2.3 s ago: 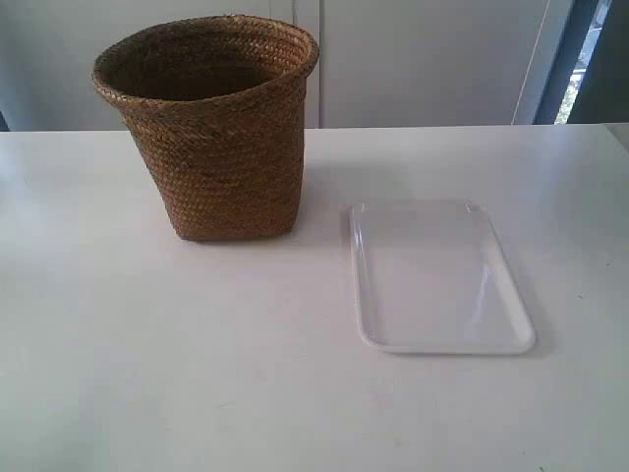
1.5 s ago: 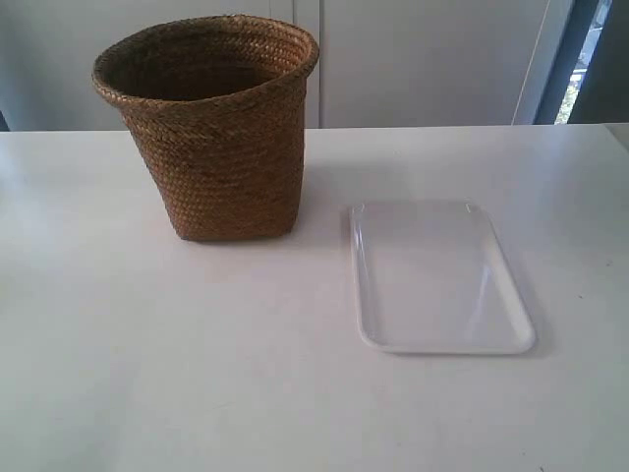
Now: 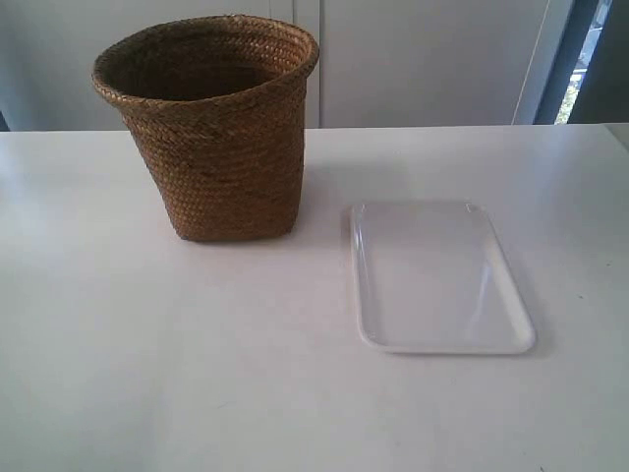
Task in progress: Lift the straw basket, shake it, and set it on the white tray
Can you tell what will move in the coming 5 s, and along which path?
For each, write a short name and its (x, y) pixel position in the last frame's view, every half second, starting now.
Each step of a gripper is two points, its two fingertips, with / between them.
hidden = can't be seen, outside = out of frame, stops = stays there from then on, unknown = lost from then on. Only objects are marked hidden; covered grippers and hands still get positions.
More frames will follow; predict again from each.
robot's right gripper: outside outside outside outside outside outside outside outside/(403, 14) (310, 18)/(356, 41) (295, 20)/(343, 43) (280, 36)/(331, 55)

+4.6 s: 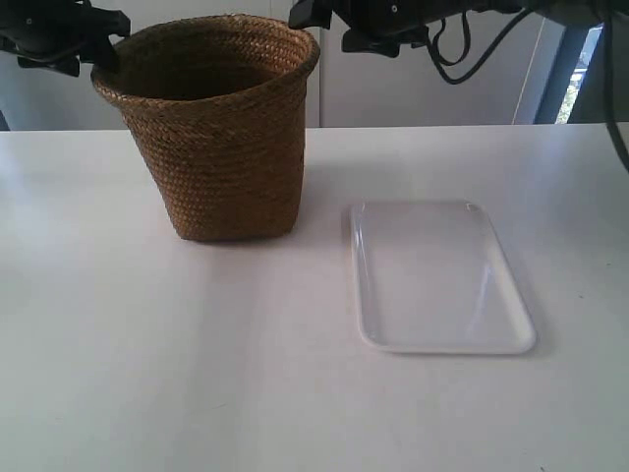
brown straw basket: (212, 126) (212, 126) (212, 126) (213, 126) (216, 127) (218, 121) (232, 107) (235, 121) (232, 156) (250, 188) (256, 174)
red cylinder blocks: hidden hidden hidden hidden hidden hidden hidden hidden (255, 233) (271, 272) (276, 256)
robot's left gripper: outside outside (40, 6)/outside (41, 5)/outside (48, 4)/outside outside outside outside outside (21, 19)/(47, 12) (60, 10)/(85, 4)
robot's right gripper: (295, 19)/(344, 43) (282, 42)/(333, 60) (278, 30)/(329, 50) (281, 56)/(330, 73) (300, 63)/(315, 68) (298, 56)/(308, 58) (323, 33)/(334, 34) (364, 42)/(377, 43) (360, 109)/(374, 107) (389, 150)/(404, 148) (372, 142)/(386, 140)

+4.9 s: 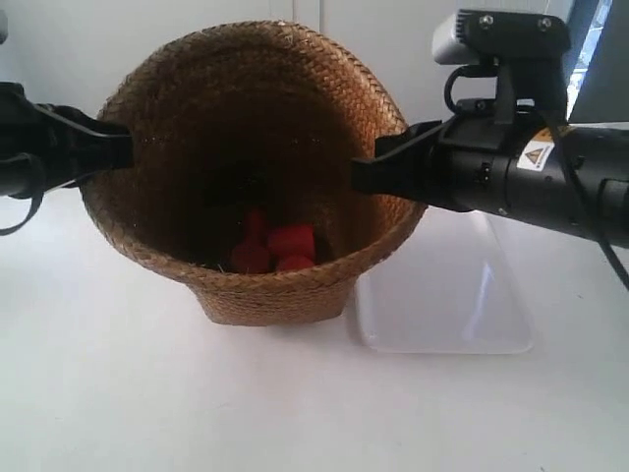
brown straw basket: (255, 173) (256, 176) (257, 178) (252, 183) (247, 182) (246, 182) (263, 150) (264, 177) (259, 146) (262, 147) (259, 120)
red cylinder blocks: (275, 256) (278, 259) (280, 261) (278, 264) (276, 262) (278, 263) (298, 225) (285, 257) (284, 228) (283, 228) (292, 197)
robot's left gripper: (56, 24)/(81, 17) (82, 37)/(106, 34) (82, 39)/(106, 36) (39, 50)/(61, 40) (39, 51)/(61, 41) (41, 53)/(64, 45) (82, 34)/(106, 31) (85, 39)/(109, 38) outside (82, 5)/(109, 8) outside
robot's right gripper: (377, 152)/(391, 151) (369, 152)/(382, 150) (369, 152)/(382, 149) (368, 150)/(382, 148) (368, 151)/(382, 148) (368, 141)/(382, 139) (363, 111)/(376, 108) (368, 156)/(381, 153) (371, 128)/(384, 125) (376, 150)/(389, 146) (377, 92)/(392, 88)

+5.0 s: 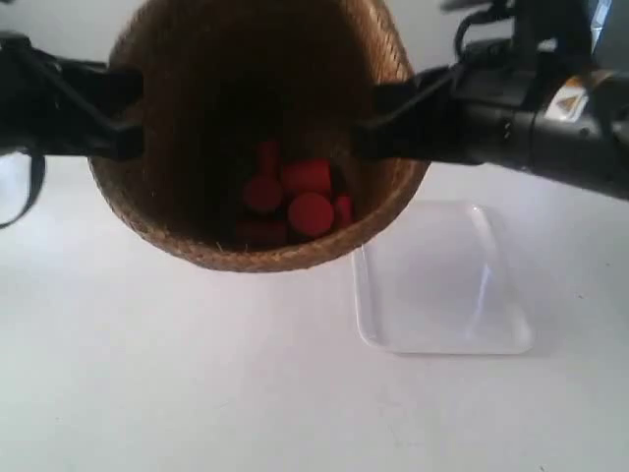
brown straw basket: (259, 120) (252, 141) (244, 161) (235, 169) (226, 173) (221, 161) (225, 90) (229, 108) (221, 182) (215, 154) (215, 101)
red cylinder blocks: (292, 197) (284, 227) (277, 257) (264, 265) (257, 257) (274, 210) (277, 146) (264, 191) (247, 278) (254, 253) (264, 202)
robot's left gripper: outside outside (57, 11)/(84, 14) outside outside (39, 28)/(65, 29) outside (28, 5)/(53, 3) outside (17, 16)/(42, 12) (30, 12)/(54, 8)
robot's right gripper: (377, 92)/(392, 88) (372, 133)/(385, 129) (357, 161)/(369, 158) (358, 41)/(372, 38) (333, 130)/(346, 127) (324, 167)/(336, 164) (361, 135)/(373, 133) (363, 156)/(375, 154) (365, 89)/(378, 89) (358, 177)/(370, 177) (361, 152)/(372, 151)

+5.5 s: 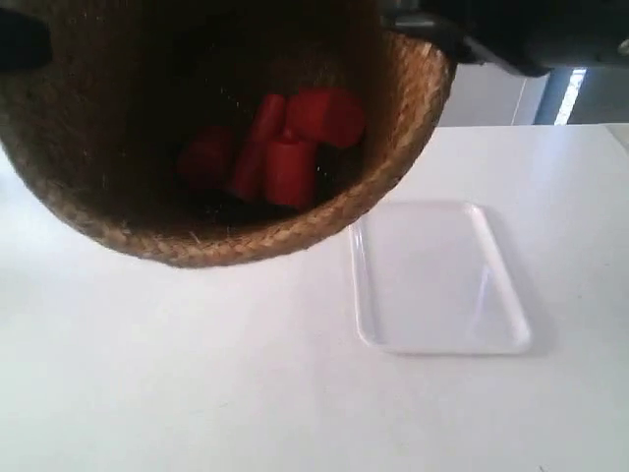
brown straw basket: (216, 54) (285, 73) (354, 92) (414, 109) (455, 126) (467, 139) (466, 146) (466, 153) (466, 159) (461, 158) (456, 161)
red cylinder blocks: (272, 147) (329, 160) (386, 172) (421, 179) hidden hidden hidden hidden hidden hidden hidden
robot's left gripper: outside outside outside outside outside (300, 6)/outside (305, 22)/(321, 9) (306, 18)/(322, 5) (308, 30)/(324, 19) (308, 29)/(324, 18) (296, 32)/(331, 12)
robot's right gripper: (376, 23)/(389, 23) (361, 140)/(373, 139) (504, 73)/(518, 73) (557, 41)/(570, 41) (596, 83)/(609, 80) (588, 102)/(601, 99) (588, 114)/(600, 111) (585, 119)/(598, 116) (585, 120)/(598, 118) (579, 123)/(591, 120) (555, 126)/(612, 112)

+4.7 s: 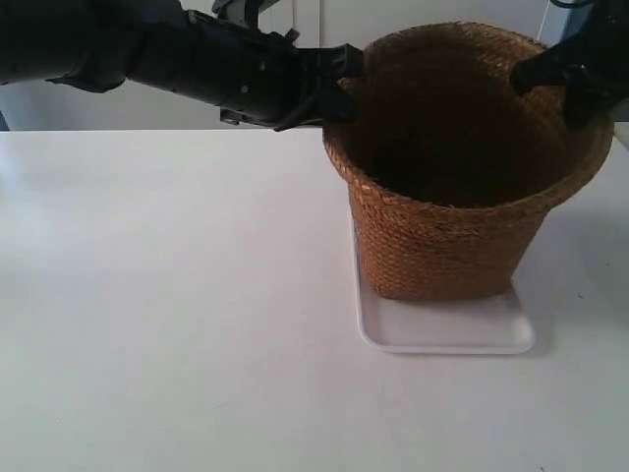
brown straw basket: (459, 157) (454, 163) (452, 165) (445, 166) (445, 166) (448, 166) (451, 166) (446, 166) stops
robot's left gripper: (306, 30)/(322, 20) (292, 34)/(336, 9) (287, 34)/(333, 7) (266, 19)/outside outside outside outside outside outside outside outside
robot's right gripper: (575, 120)/(590, 117) (551, 127)/(616, 111) (553, 116)/(625, 99) (560, 103)/outside (563, 110)/outside (572, 137)/(599, 134) (567, 140)/(615, 135) (582, 98)/outside outside outside outside

